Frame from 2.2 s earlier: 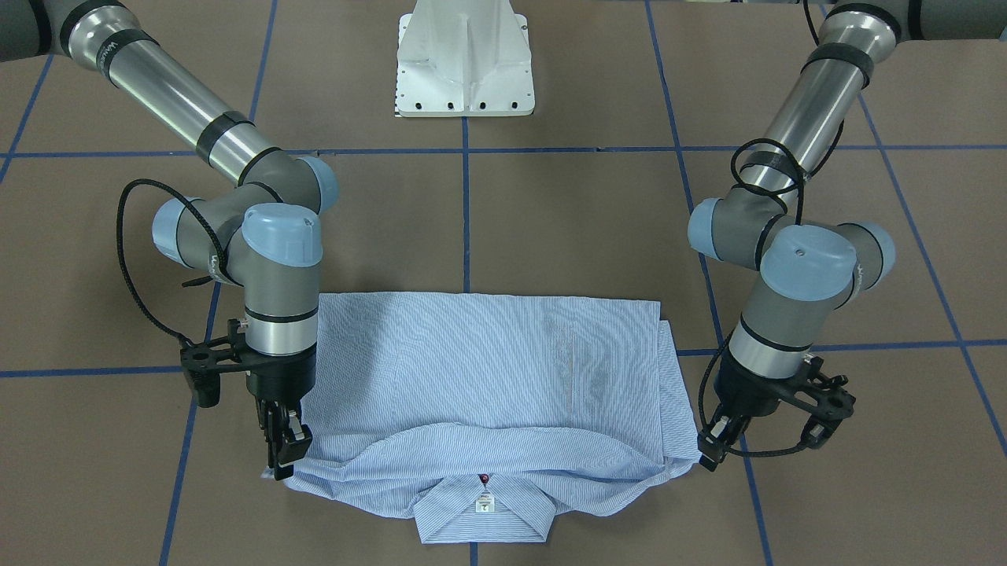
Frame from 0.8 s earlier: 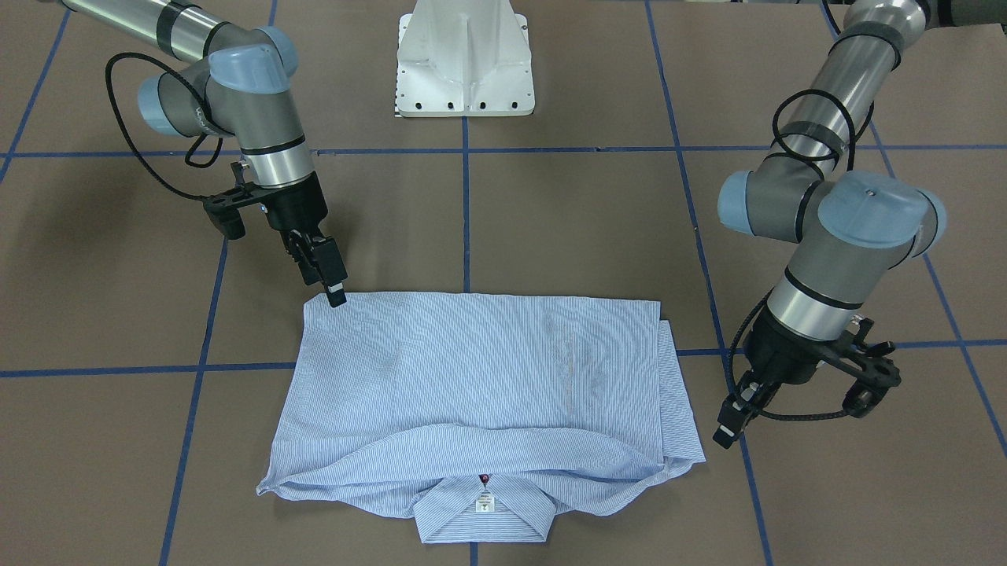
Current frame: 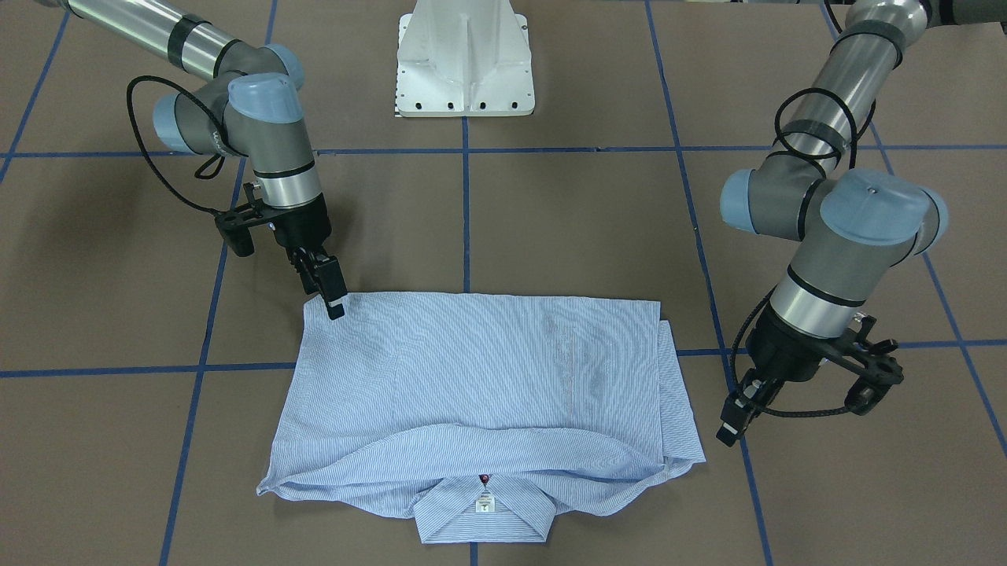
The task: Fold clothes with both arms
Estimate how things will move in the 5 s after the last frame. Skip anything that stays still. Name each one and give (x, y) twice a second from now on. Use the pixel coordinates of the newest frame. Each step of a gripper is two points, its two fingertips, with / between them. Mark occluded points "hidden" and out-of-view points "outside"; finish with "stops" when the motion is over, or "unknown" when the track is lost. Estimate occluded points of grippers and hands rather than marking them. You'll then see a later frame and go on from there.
light blue striped shirt: (483, 402) (480, 398) (477, 393) (474, 389) (438, 315) (431, 279) (428, 251) (426, 233) stops
robot's left gripper: (732, 436)/(725, 442) (732, 436)/(725, 442) (732, 436)/(724, 442) (731, 435)/(723, 442) (711, 413)/(703, 419) (686, 362)/(677, 367) (657, 307)/(646, 313) (631, 265)/(618, 271) (612, 257)/(594, 266) (604, 265)/(587, 274) (605, 266)/(588, 276)
robot's right gripper: (337, 318)/(314, 295) (331, 320)/(310, 298) (324, 315)/(320, 310) (324, 270)/(323, 270) (344, 159)/(344, 158) (369, 77)/(368, 77) (376, 69)/(365, 64) (351, 147)/(318, 132) (327, 243)/(296, 223) (323, 261)/(291, 240) (323, 264)/(291, 243)

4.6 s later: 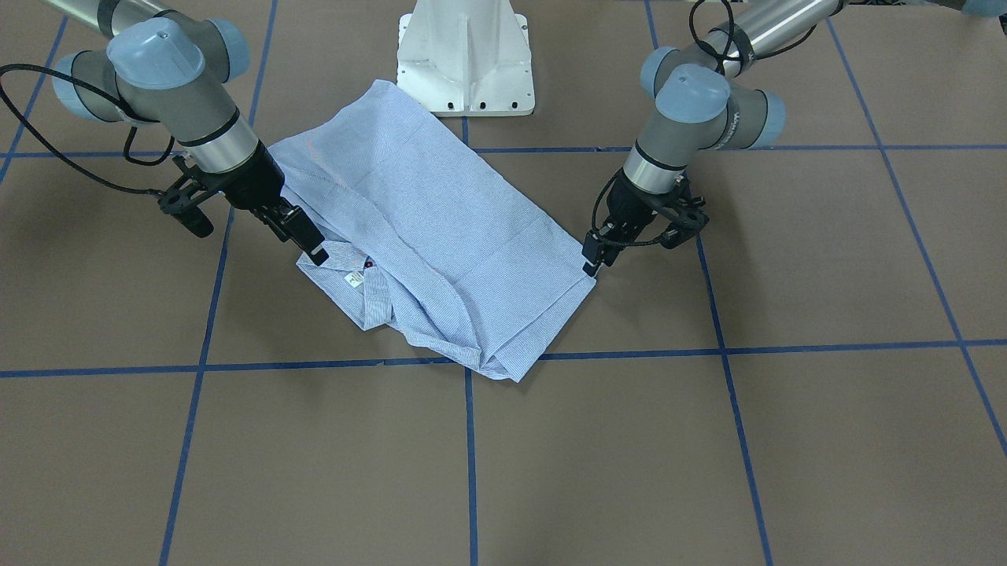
light blue striped shirt: (426, 233) (429, 234) (432, 235) (445, 248) (488, 299) (504, 316) (513, 325) stops
robot's left gripper: (604, 265)/(587, 275) (605, 266)/(588, 276) (601, 271)/(596, 274) (614, 293)/(613, 293) (649, 402)/(648, 402) (647, 452)/(647, 452) (652, 429)/(633, 439) (656, 415)/(638, 424) stops
robot's right gripper: (323, 262)/(291, 241) (323, 265)/(291, 243) (324, 273)/(292, 251) (327, 278)/(295, 256) (335, 277)/(303, 255) (372, 267)/(338, 250) (418, 235)/(383, 221) (434, 209)/(399, 198) (435, 201)/(401, 189) (433, 199)/(402, 186) (431, 196)/(413, 188)

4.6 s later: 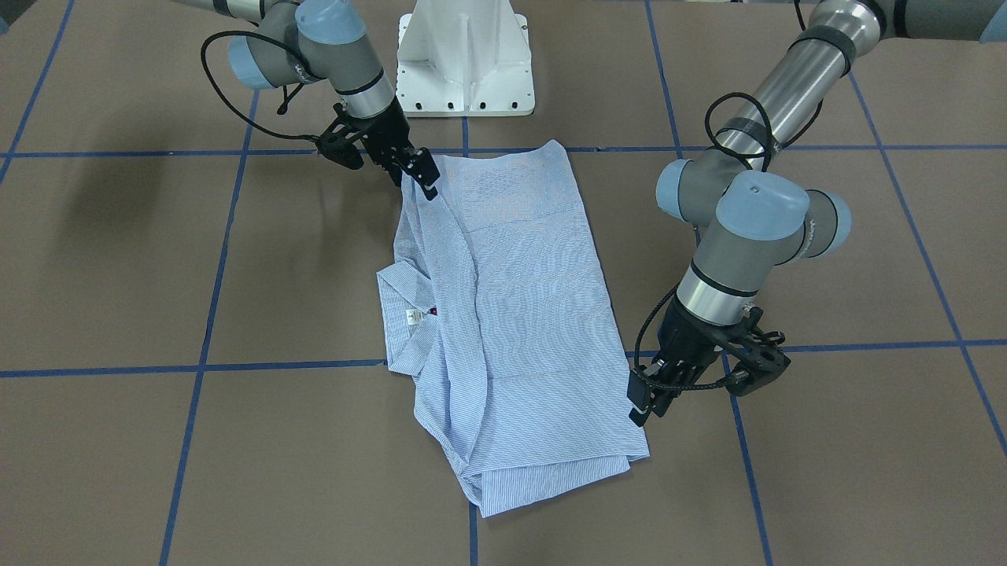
light blue striped shirt: (513, 325) (512, 324) (512, 323) (510, 320) (503, 313) (503, 312) (502, 312) (502, 311) (499, 302) (497, 293) (494, 285)
robot's left gripper: (655, 414)/(636, 423) (655, 413)/(635, 422) (650, 408)/(631, 416) (632, 304)/(616, 310) (608, 189)/(594, 193) (567, 152)/(554, 158) (561, 151)/(547, 158) (560, 149)/(546, 156) (555, 142)/(543, 148) (546, 141)/(545, 142) (540, 102)/(540, 102)
robot's right gripper: (433, 198)/(403, 185) (429, 195)/(415, 189) (425, 187)/(424, 187) (424, 179)/(423, 178) (416, 170)/(415, 170) (416, 168)/(415, 168) (416, 168)/(415, 168) (416, 168)/(416, 168) (417, 168)/(416, 167) (417, 167)/(417, 166) (413, 135)/(412, 135)

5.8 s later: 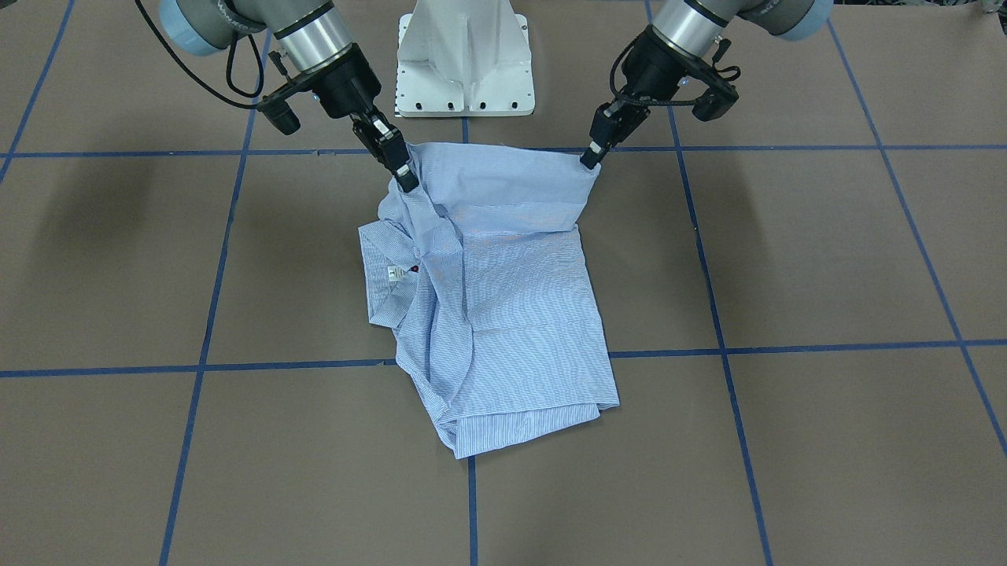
light blue striped shirt: (496, 299) (498, 329) (504, 339) (506, 347) (506, 355) stops
robot's left gripper: (586, 170)/(586, 170) (599, 243)/(599, 243) (619, 316)/(619, 316) (616, 364)/(616, 364) (629, 400)/(627, 403) (651, 410)/(643, 418) (674, 406)/(663, 411) (753, 382)/(737, 382) (907, 343)/(882, 337) outside/(1005, 302) outside
robot's right gripper: (413, 194)/(413, 194) (415, 277)/(414, 276) (427, 343)/(427, 342) (437, 383)/(436, 382) (446, 432)/(438, 416) (425, 489)/(402, 437) (382, 494)/(348, 448) (240, 465)/(191, 440) (49, 420)/outside outside outside

